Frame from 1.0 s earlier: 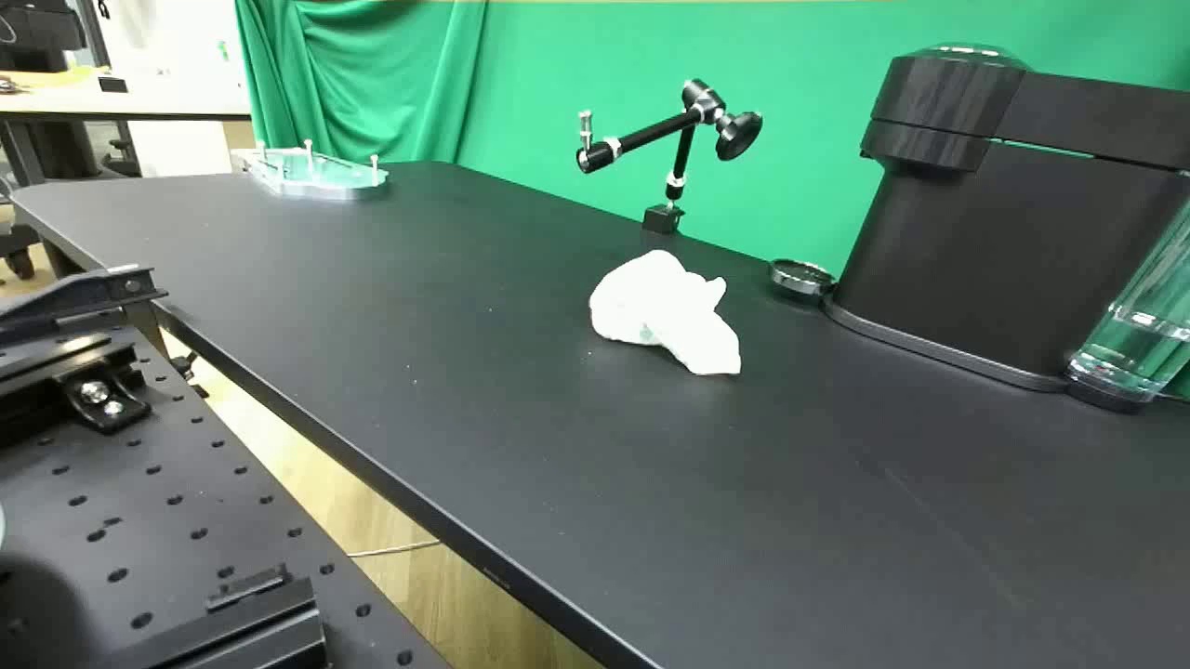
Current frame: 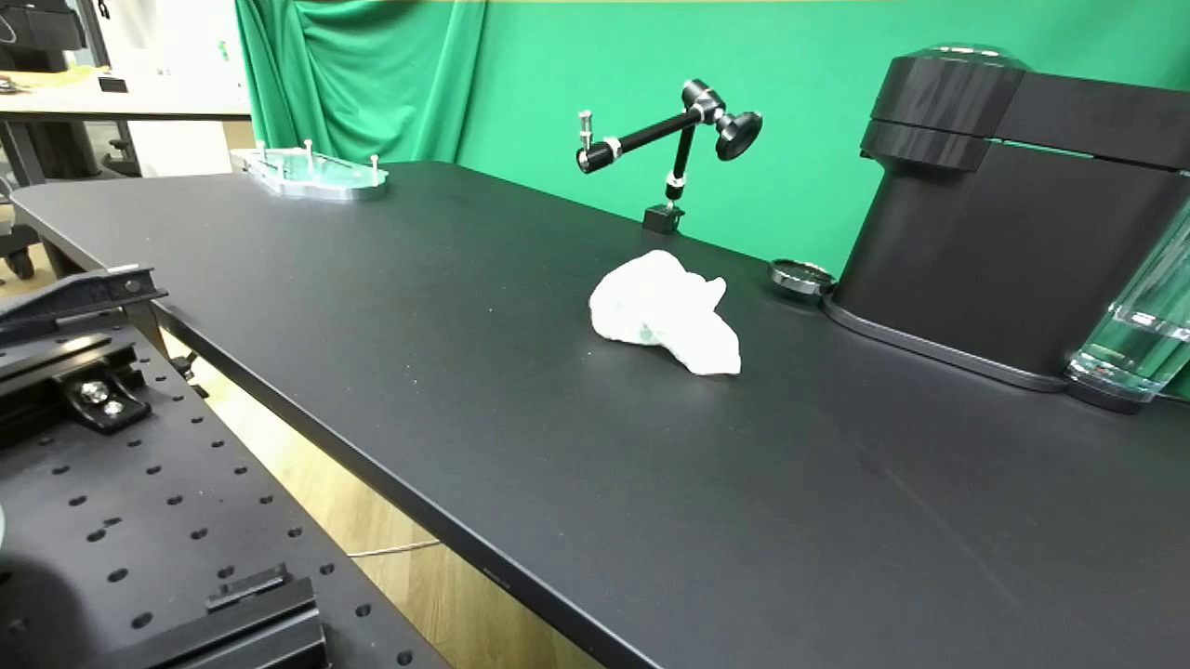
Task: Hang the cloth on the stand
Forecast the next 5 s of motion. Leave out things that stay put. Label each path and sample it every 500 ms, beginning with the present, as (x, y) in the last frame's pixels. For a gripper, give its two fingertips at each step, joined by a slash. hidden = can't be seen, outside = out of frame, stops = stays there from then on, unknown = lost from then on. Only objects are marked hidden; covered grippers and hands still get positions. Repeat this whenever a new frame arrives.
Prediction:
white cloth: (666, 310) (666, 310) (666, 310) (666, 310) (666, 310) (665, 310) (663, 310) (660, 310) (647, 292) (625, 243) (624, 193)
gripper: outside (708, 102)/(613, 106) (721, 193)/(622, 183) (704, 207)/(617, 199) (703, 233)/(616, 225) (701, 275)/(614, 263) (676, 298)/(609, 283) (653, 290)/(629, 284) (621, 260)/(620, 260) (622, 181)/(621, 180) (619, 104)/(618, 104)

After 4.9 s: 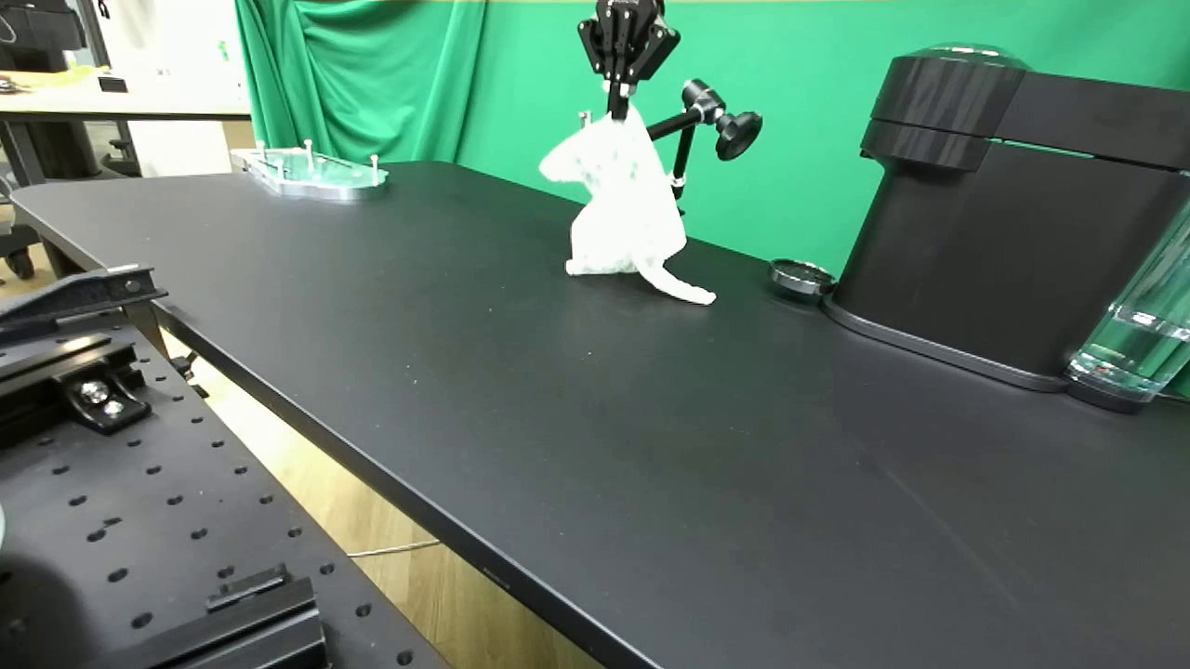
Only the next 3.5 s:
white cloth: (625, 201) (623, 173) (619, 163) (611, 156) (600, 151) (595, 146) (594, 151) (595, 167)
gripper: (618, 120)/(618, 120) (612, 73)/(611, 72) (575, 72)/(575, 72) (541, 102)/(540, 101) (520, 106)/(519, 106) (526, 109)/(525, 109) (496, 71)/(489, 70) (495, 58)/(461, 54)

